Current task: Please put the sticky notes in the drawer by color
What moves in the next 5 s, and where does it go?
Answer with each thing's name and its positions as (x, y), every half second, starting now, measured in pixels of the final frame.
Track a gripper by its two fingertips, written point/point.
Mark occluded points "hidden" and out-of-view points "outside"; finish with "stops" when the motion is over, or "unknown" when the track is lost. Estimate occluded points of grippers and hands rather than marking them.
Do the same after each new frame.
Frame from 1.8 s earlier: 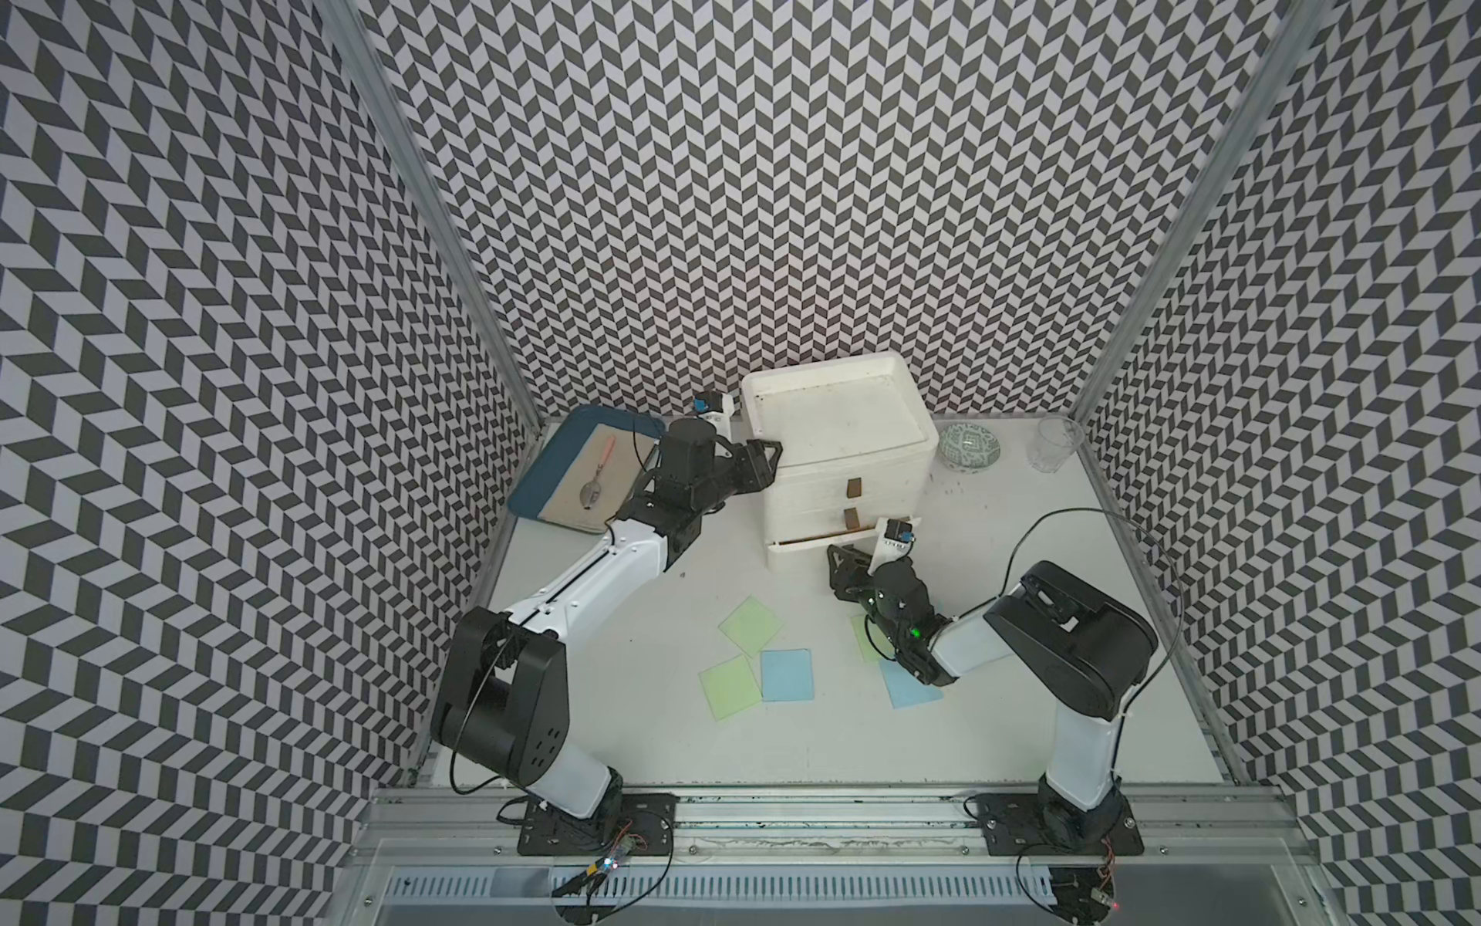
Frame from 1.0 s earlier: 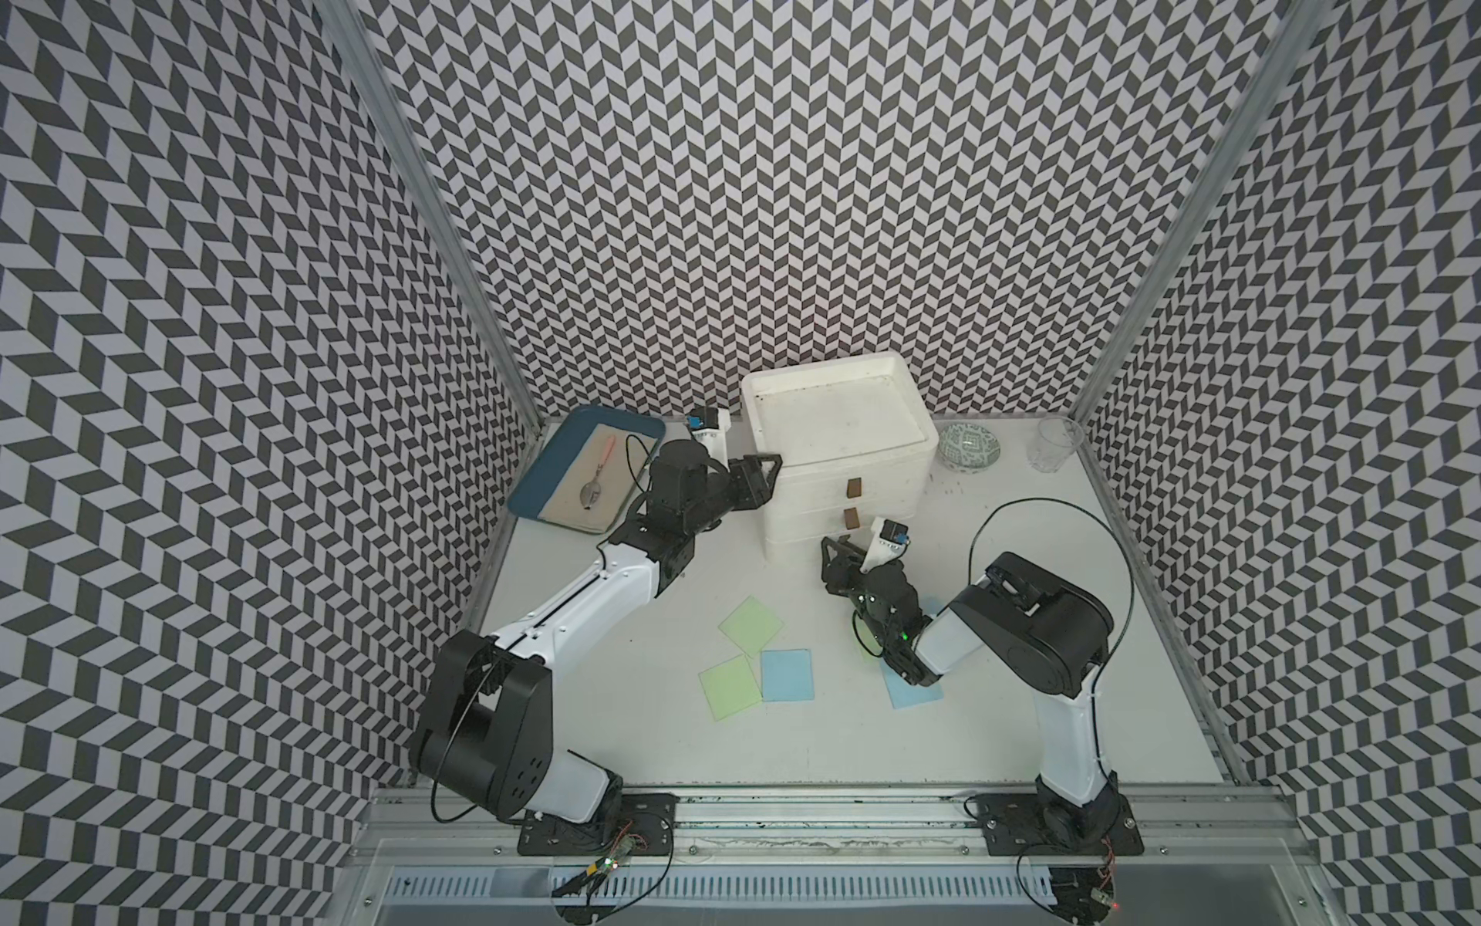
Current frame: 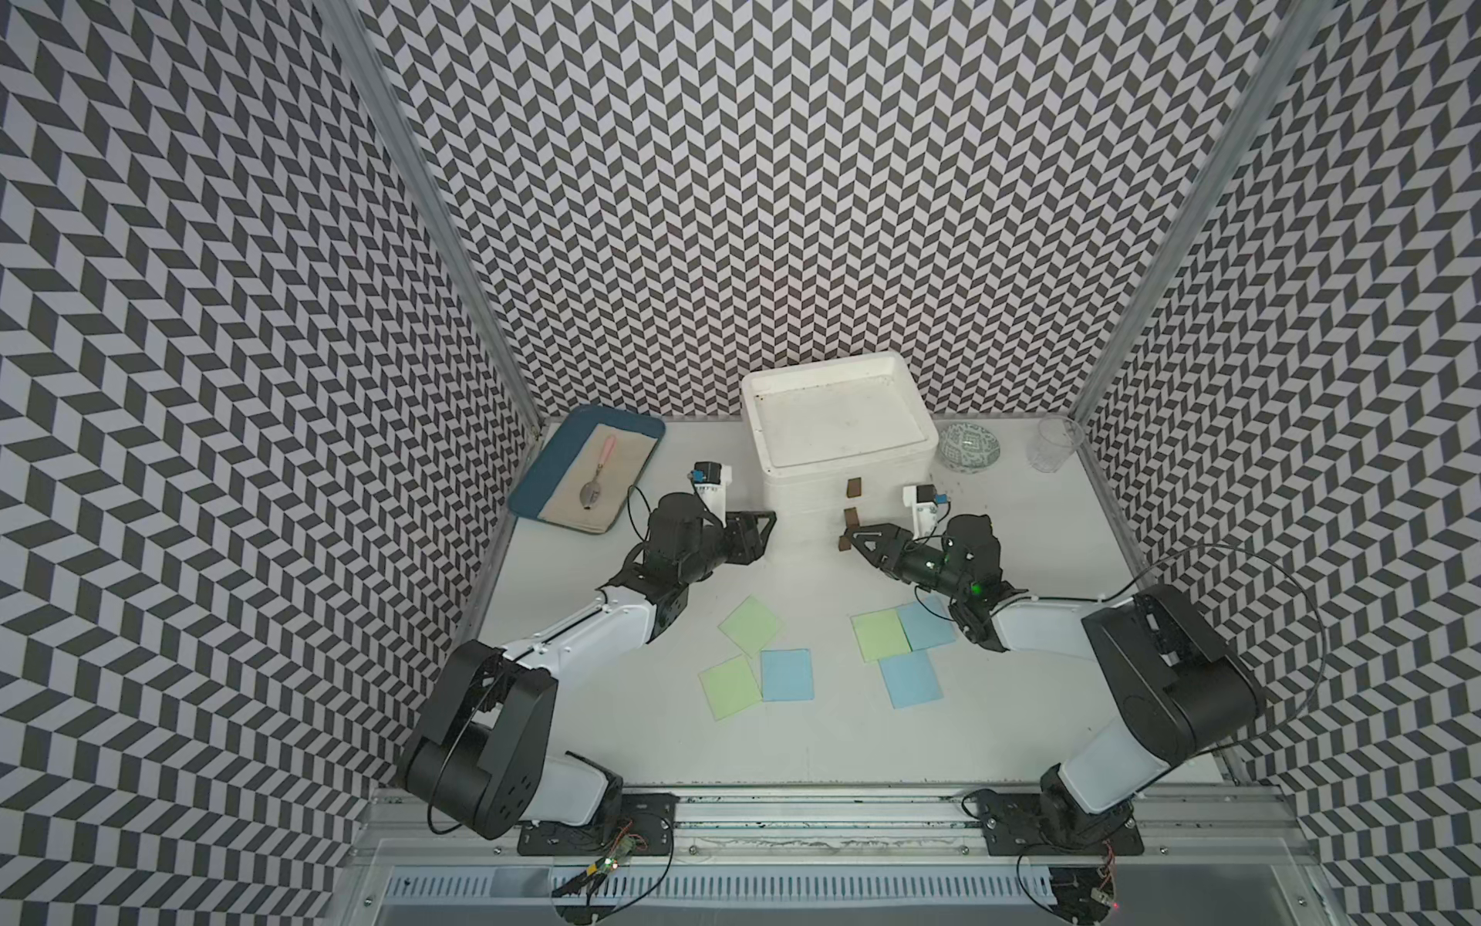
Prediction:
white drawer with brown tab: (842, 488) (842, 488) (842, 488) (850, 514) (857, 534) stops
robot's right gripper: (846, 531)/(856, 539) (845, 521)/(849, 531) (852, 515)/(853, 518) (864, 546)/(866, 548) (875, 582)/(878, 584) (877, 596)/(885, 600) (873, 629)/(920, 634) (881, 668)/(939, 670) (884, 675)/(945, 675) (871, 701)/(930, 692) (872, 694)/(915, 689)

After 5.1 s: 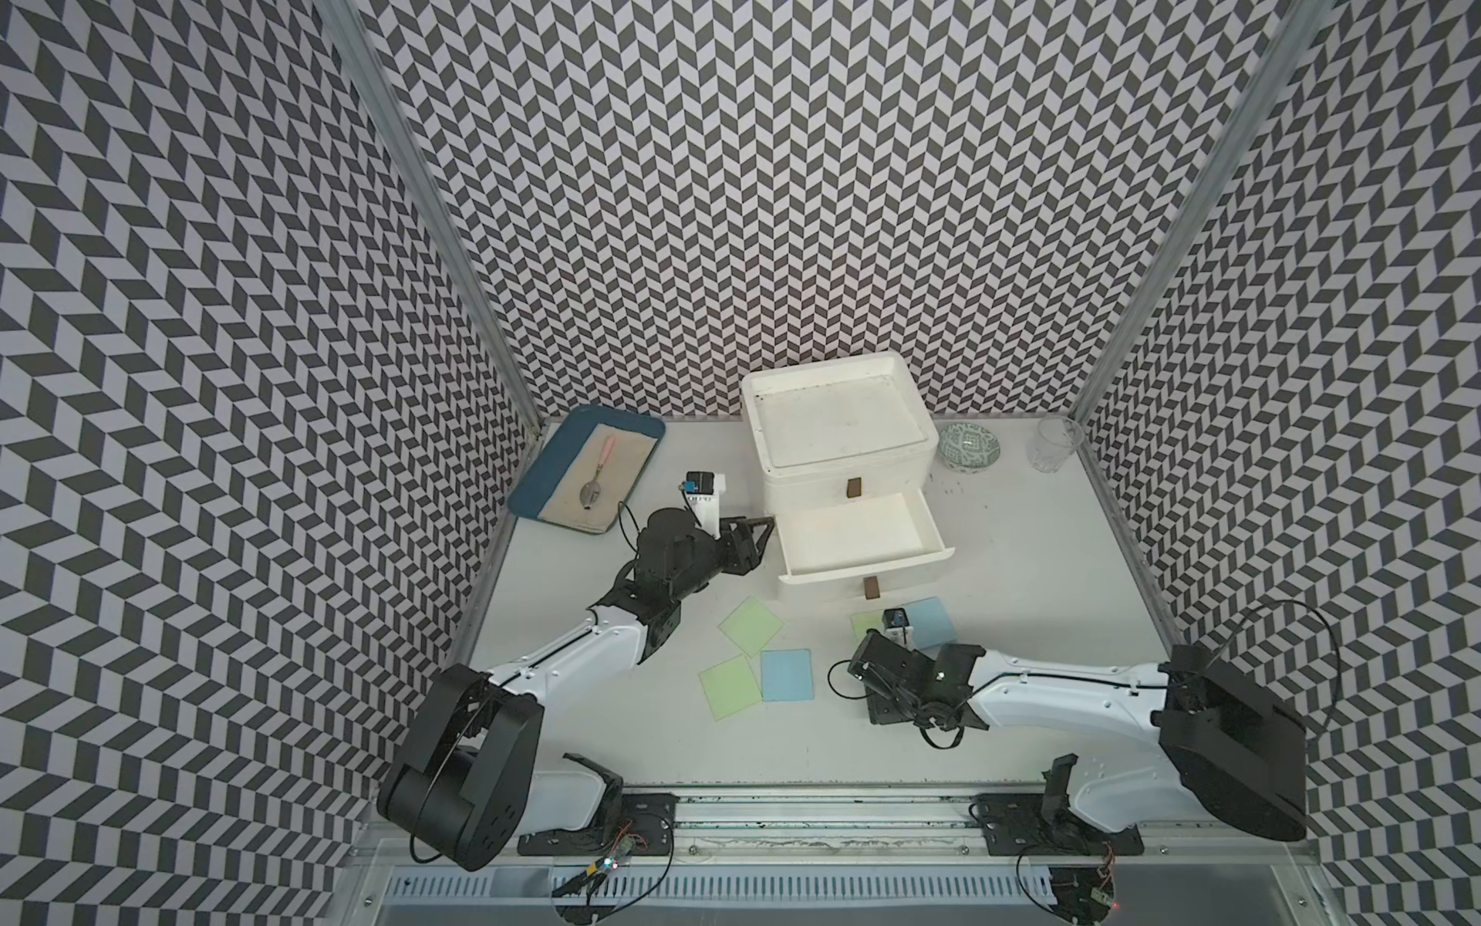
blue sticky note: hidden hidden (870, 546) (858, 549) (848, 550) (833, 529) (841, 525) (853, 529) (861, 521) (879, 517) (879, 541)
robot's left gripper: (748, 521)/(773, 522) (750, 517)/(775, 520) (792, 524)/(808, 528) (838, 535)/(848, 538) (846, 541)/(847, 542) (804, 509)/(805, 509) (836, 509)/(836, 509) (839, 514)/(839, 514) (831, 513)/(833, 515) (772, 523)/(788, 522) (733, 521)/(755, 519)
robot's right gripper: (874, 694)/(916, 689) (864, 657)/(905, 648) (850, 584)/(893, 571) (835, 572)/(874, 555) (836, 566)/(882, 546) (885, 532)/(906, 530) (872, 550)/(870, 544) (871, 549)/(870, 546) (875, 541)/(875, 540) (904, 525)/(905, 526) (909, 514)/(927, 520)

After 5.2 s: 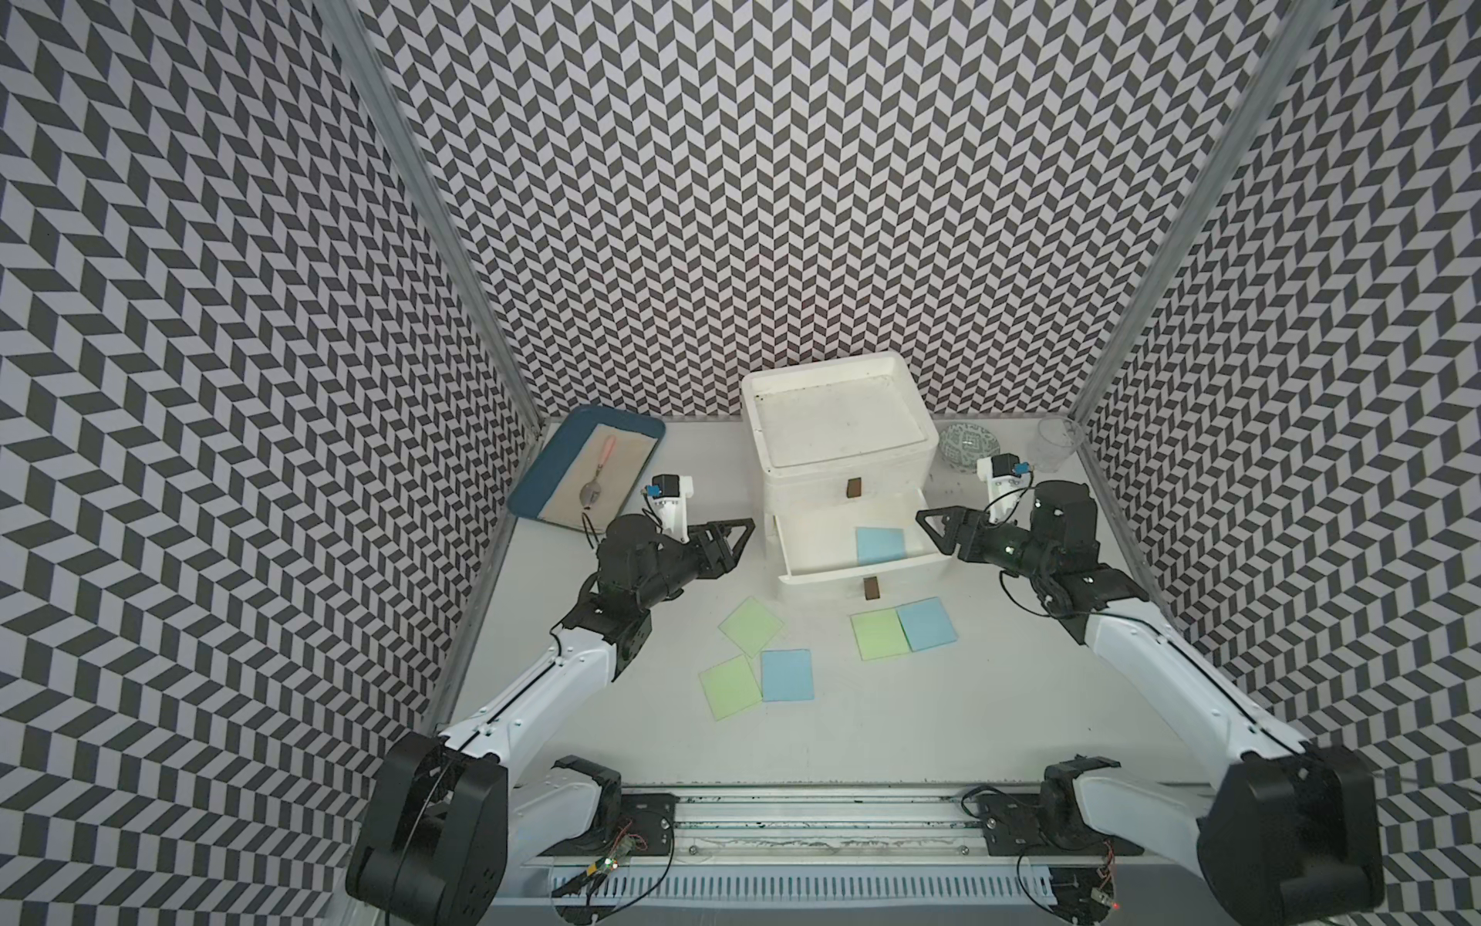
blue sticky note: (787, 674) (787, 674) (787, 674) (785, 680) (773, 706) (771, 708) (779, 692) (823, 571) (859, 552) (881, 550) (892, 549)
robot's left gripper: (730, 525)/(752, 523) (714, 552)/(738, 548) (703, 550)/(728, 545) (702, 551)/(728, 547) (703, 552)/(728, 547) (705, 552)/(729, 548) (705, 551)/(730, 547) (717, 535)/(739, 533) (804, 524)/(819, 527) (848, 530)/(862, 533) (848, 525)/(864, 530)
robot's right gripper: (915, 516)/(940, 519) (816, 670)/(848, 639) (758, 669)/(788, 633) (767, 694)/(796, 655) (764, 737)/(794, 688) (770, 740)/(796, 697) (780, 719)/(807, 680) (810, 595)/(843, 567) (844, 575)/(881, 552) (863, 570)/(901, 549) (875, 564)/(913, 547)

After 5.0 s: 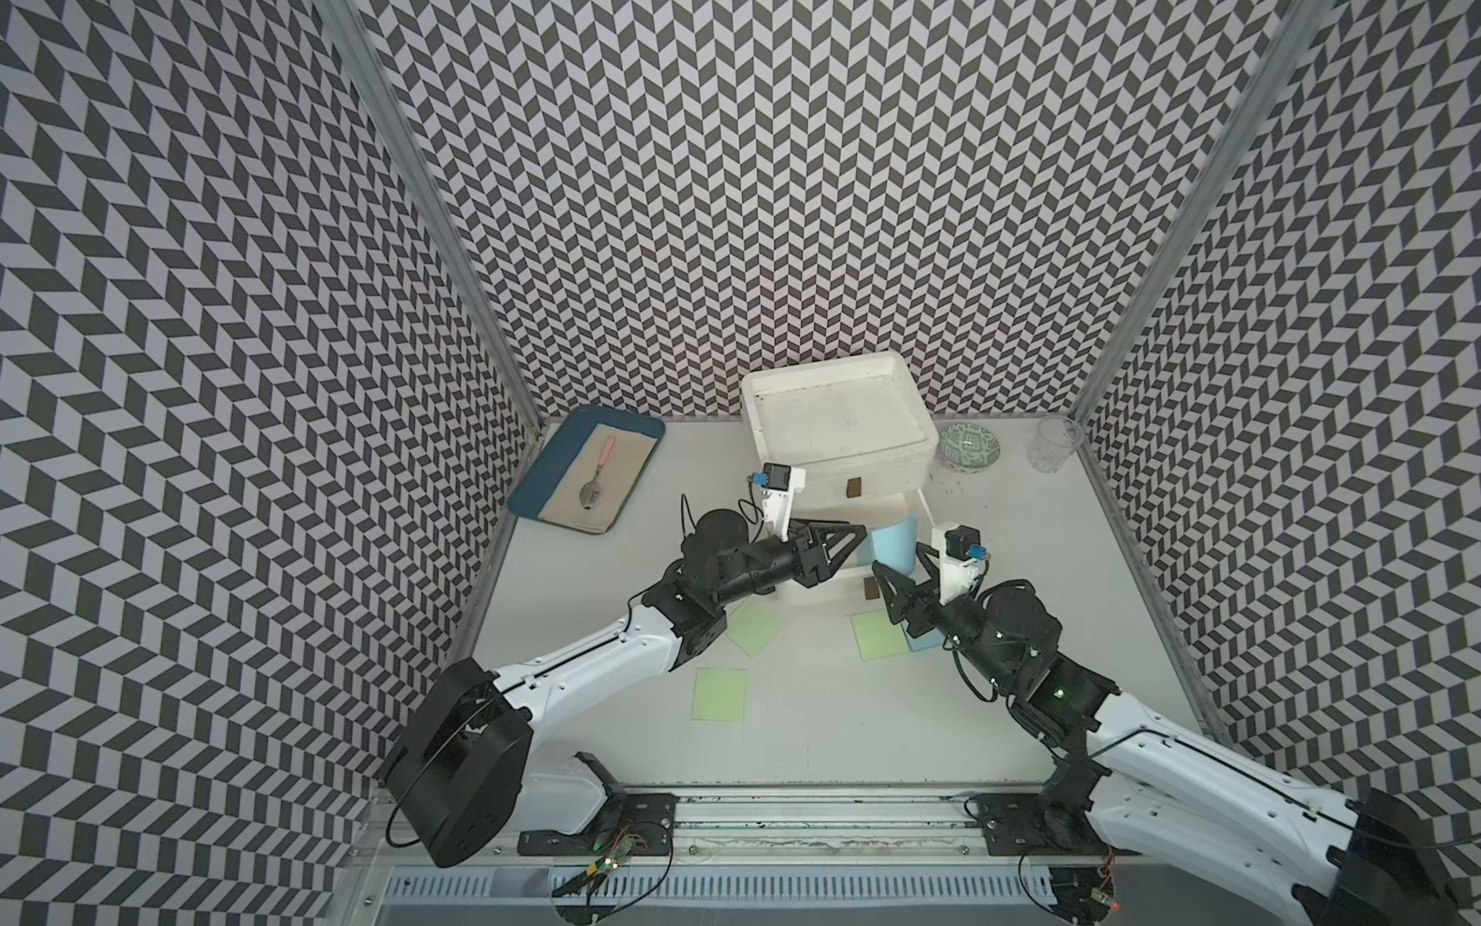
blue sticky note: (893, 549) (891, 549) (882, 537) (835, 523) (827, 542) (819, 556) (819, 556) (819, 556) (808, 551) stops
robot's left gripper: (850, 527)/(865, 532) (874, 542)/(879, 544) (859, 533)/(860, 533) (820, 520)/(822, 520) (812, 524)/(828, 523) (781, 534)/(800, 535) (773, 572)/(792, 577) stops
robot's right gripper: (875, 564)/(913, 547) (873, 565)/(912, 548) (872, 564)/(917, 546) (894, 561)/(941, 547) (901, 555)/(951, 544) (907, 561)/(960, 562) (919, 603)/(974, 619) (910, 606)/(964, 619) (902, 625)/(959, 632) stops

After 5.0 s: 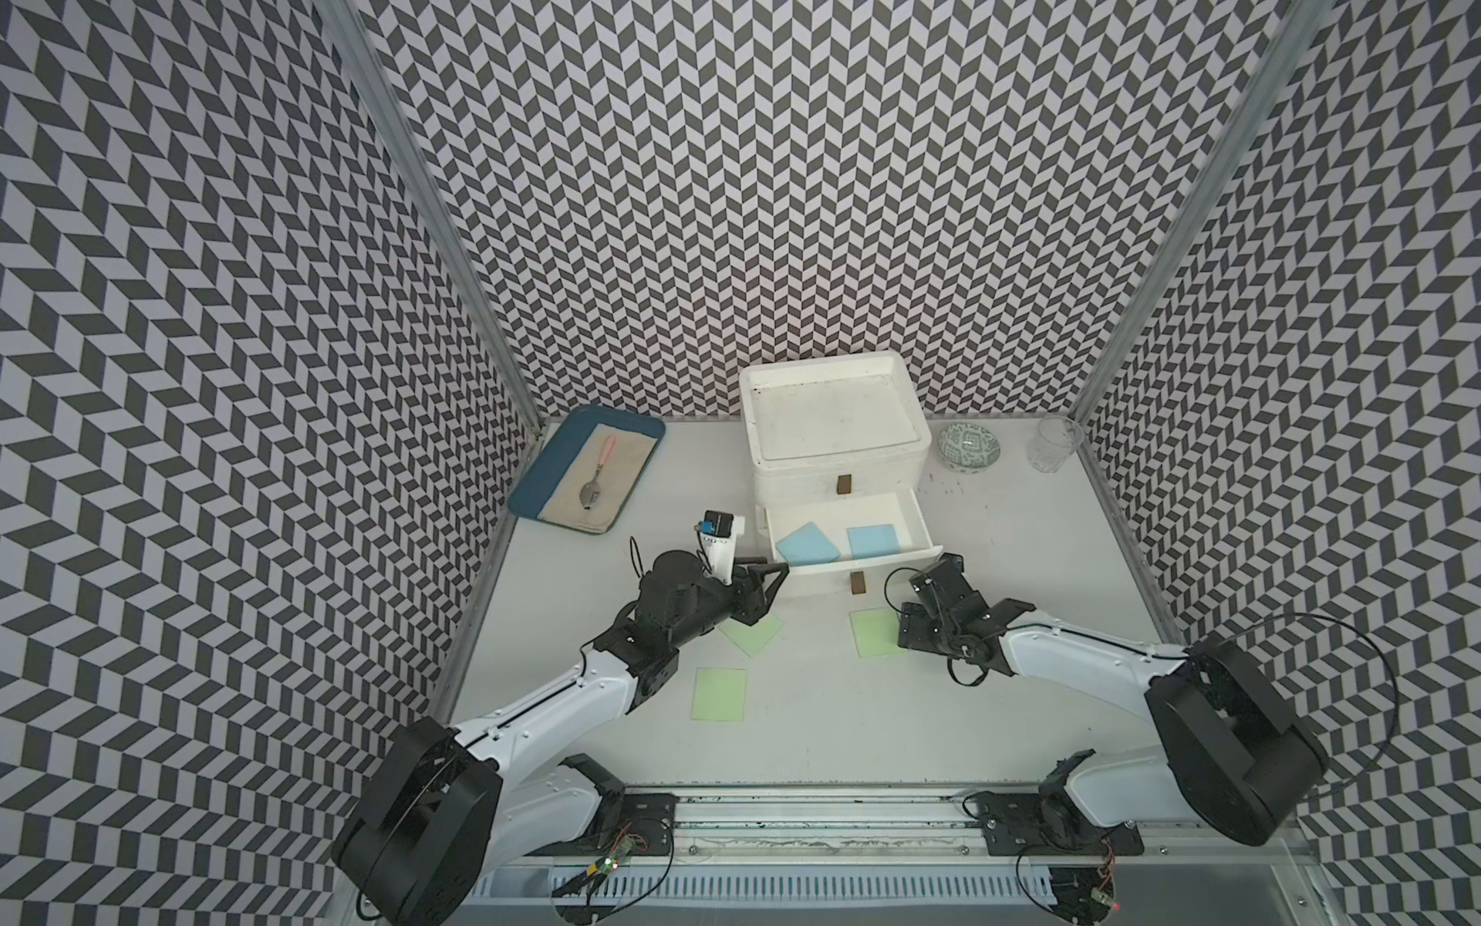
blue sticky note: hidden hidden hidden hidden hidden hidden hidden hidden hidden (893, 613) (857, 524)
green sticky note: (877, 632) (852, 646) stops
robot's right gripper: (901, 627)/(948, 635) (875, 679)/(922, 680) (878, 683)/(939, 685) (868, 677)/(930, 678) (866, 656)/(926, 658) (880, 666)/(941, 672) (887, 667)/(949, 672) (882, 674)/(942, 673) (891, 674)/(934, 673) (877, 640)/(919, 637) (839, 532)/(886, 528)

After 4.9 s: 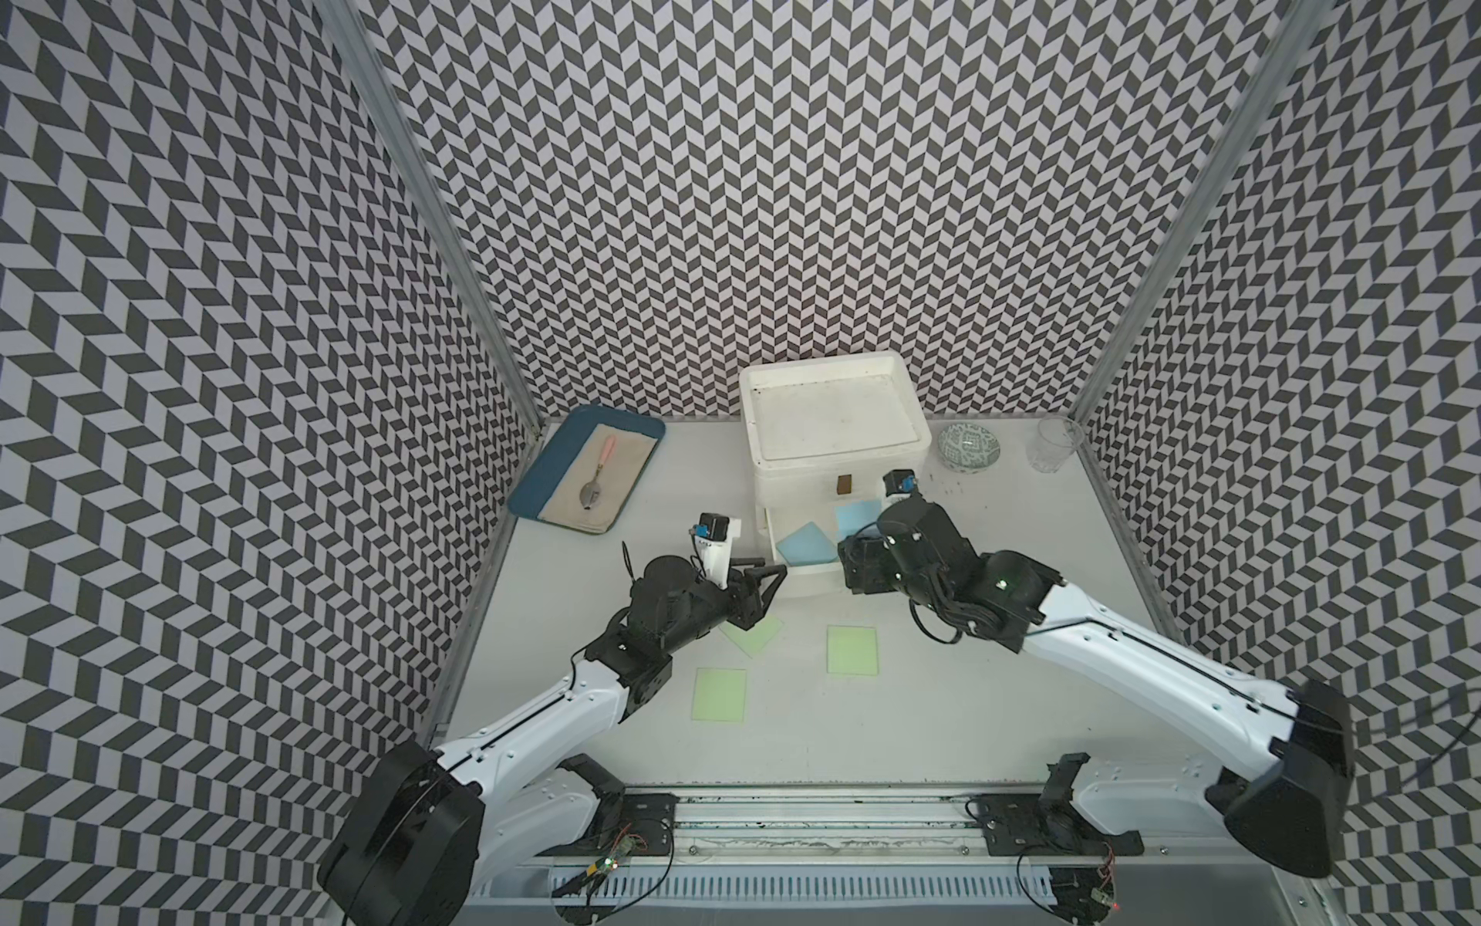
white drawer with brown tab: (847, 535) (847, 535) (847, 535) (847, 535) (847, 535) (847, 535) (845, 533) (839, 522) (837, 506) (835, 492) (835, 488)
blue sticky note: (861, 526) (842, 520) (840, 539) (840, 539) (840, 539) (840, 539) (838, 538) (832, 524) (831, 514) hidden hidden
robot's left gripper: (765, 563)/(786, 571) (763, 562)/(784, 570) (759, 564)/(781, 571) (749, 471)/(775, 470) (734, 439)/(761, 432) (748, 445)/(772, 439) (750, 443)/(773, 438) (750, 442)/(772, 436) (750, 444)/(772, 438) stops
robot's right gripper: (842, 545)/(890, 542) (826, 534)/(873, 526) (833, 545)/(885, 535) (856, 593)/(897, 580) (842, 616)/(878, 602) (838, 591)/(867, 584) (843, 582)/(862, 579) (843, 559)/(857, 557) (840, 531)/(853, 531) (835, 514)/(848, 515) (834, 517)/(852, 517)

